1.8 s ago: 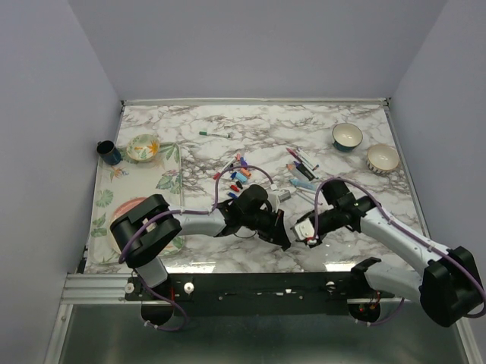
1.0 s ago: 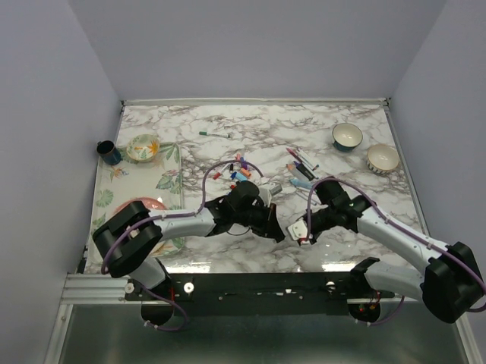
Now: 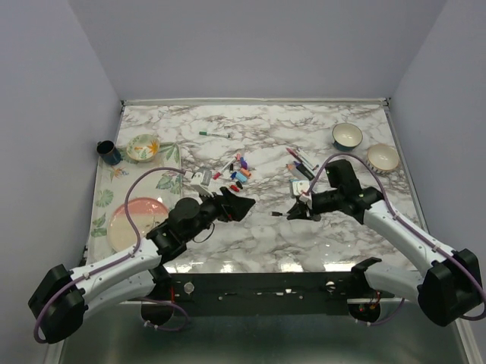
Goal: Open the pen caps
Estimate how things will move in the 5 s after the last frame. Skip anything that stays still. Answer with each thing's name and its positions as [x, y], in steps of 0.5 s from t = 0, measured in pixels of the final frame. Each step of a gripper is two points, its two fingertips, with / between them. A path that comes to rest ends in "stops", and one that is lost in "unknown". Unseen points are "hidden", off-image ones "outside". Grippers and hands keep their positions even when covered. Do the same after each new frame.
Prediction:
white pen body with black tip: [293, 215] [289, 202] [288, 201] [287, 200] [286, 199] hidden hidden [311, 199] stops
black pen cap: [277, 214] [274, 196] [273, 195] [272, 194] [271, 193] [228, 168] [216, 201] [215, 219] [223, 210] [230, 200] [231, 199]
robot's left gripper: [238, 198]/[254, 200] [242, 189]/[256, 185] [260, 186]/[272, 181] [277, 184]/[281, 183] [274, 184]/[274, 183] [223, 168]/[224, 168] [214, 194]/[214, 194] [215, 213]/[215, 213] [227, 201]/[229, 200] [223, 194]/[231, 187] [212, 186]/[225, 179]
robot's right gripper: [287, 215]/[287, 215] [284, 202]/[284, 202] [285, 198]/[285, 198] [285, 197]/[285, 197] [282, 198]/[282, 198] [286, 201]/[286, 201] [293, 199]/[293, 199] [298, 199]/[298, 199] [299, 199]/[299, 199] [301, 198]/[301, 198] [306, 196]/[306, 196]

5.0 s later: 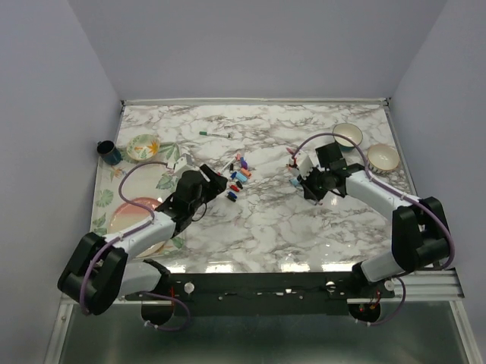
robot's left gripper: [213, 187]/[225, 179] [204, 192]/[218, 185] [202, 195]/[217, 188] [205, 187]/[223, 182] [205, 182]/[223, 181] [206, 183]/[224, 184] [208, 177]/[226, 178] [217, 163]/[227, 163] [220, 164]/[226, 165] [221, 169]/[223, 169] [217, 170]/[217, 170]

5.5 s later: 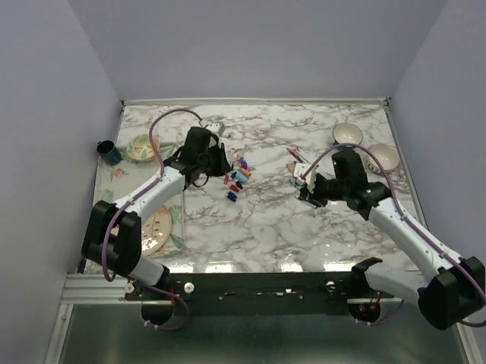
white pen body with red tip: [229, 166] [282, 209] [291, 221] [296, 226] [295, 218] [293, 209] [291, 201] [291, 195] [289, 191] hidden hidden
red pen cap: [226, 180] [272, 222] [280, 234] [284, 237] [280, 222] [276, 208] [276, 196] [277, 188] [276, 184] [224, 162] [223, 187]
robot's left gripper: [230, 169]/[231, 169] [284, 216]/[284, 216] [289, 225]/[289, 225] [295, 231]/[295, 231] [292, 227]/[296, 228] [264, 194]/[275, 196] [272, 183]/[280, 181] [278, 183]/[283, 181] [276, 177]/[276, 177] [222, 158]/[222, 158] [222, 182]/[222, 182]
robot's right gripper: [298, 198]/[299, 191] [298, 229]/[295, 215] [299, 229]/[295, 215] [298, 230]/[295, 219] [297, 227]/[297, 227] [292, 210]/[292, 210] [289, 204]/[289, 204] [291, 196]/[291, 196] [289, 193]/[289, 193] [290, 195]/[290, 195] [304, 187]/[304, 187]

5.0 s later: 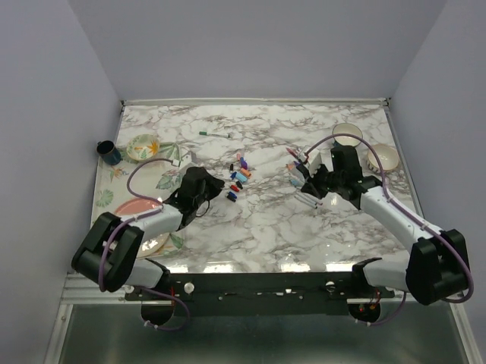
white pen body with black tip: [305, 202] [305, 202] [305, 202] [305, 202] [304, 204] [300, 211] [297, 216] stops
robot's left gripper: [222, 181]/[222, 181] [224, 185]/[227, 184] [215, 186]/[226, 180] [206, 185]/[219, 180] [203, 184]/[217, 178] [202, 184]/[216, 178] [199, 184]/[213, 178] [197, 184]/[211, 179] [197, 184]/[211, 179] [195, 185]/[211, 179] [193, 187]/[210, 181]
robot's right gripper: [303, 187]/[303, 187] [307, 187]/[307, 187] [310, 194]/[310, 194] [311, 200]/[312, 199] [311, 201]/[313, 198] [311, 201]/[313, 198] [287, 221]/[287, 221] [288, 228]/[288, 228] [289, 224]/[289, 224] [292, 222]/[292, 222] [292, 219]/[292, 219]

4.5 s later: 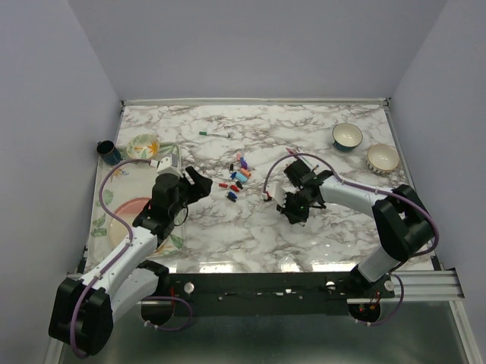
robot's left gripper: [195, 185]/[211, 180] [193, 187]/[210, 181] [192, 188]/[210, 181] [191, 189]/[210, 181] [193, 181]/[212, 172] [193, 173]/[212, 164] [190, 155]/[210, 145] [191, 135]/[206, 124] [197, 131]/[207, 123] [202, 138]/[210, 130] [203, 139]/[210, 133]
robot's right gripper: [292, 221]/[292, 221] [292, 219]/[292, 219] [290, 220]/[290, 220] [289, 220]/[289, 220] [289, 219]/[289, 219] [289, 217]/[289, 217] [289, 216]/[289, 216] [290, 213]/[290, 213] stops

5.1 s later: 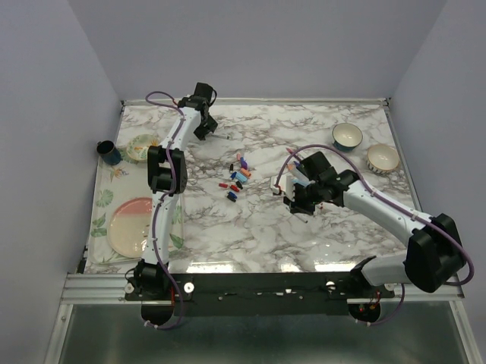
white pen with green cap: [215, 135] [205, 146] [197, 155] [197, 160] [199, 166] [215, 170] [248, 178] [258, 179] [267, 181] [276, 181] [285, 182]
robot's left gripper: [203, 139]/[210, 133] [198, 144]/[200, 143] [196, 156]/[199, 155] [198, 160]/[198, 160] [198, 173]/[199, 173] [211, 165]/[211, 165] [248, 177]/[248, 177] [261, 174]/[261, 174] [269, 177]/[269, 177] [276, 183]/[277, 183] [286, 183]/[286, 183]
robot's right gripper: [291, 211]/[291, 211] [291, 210]/[291, 210] [291, 209]/[291, 209] [291, 209]/[291, 209] [290, 210]/[290, 210] [286, 209]/[286, 209] [282, 209]/[282, 207] [283, 207]/[283, 203] [282, 209]/[282, 204] [281, 203]/[282, 199] [281, 202]/[282, 199]

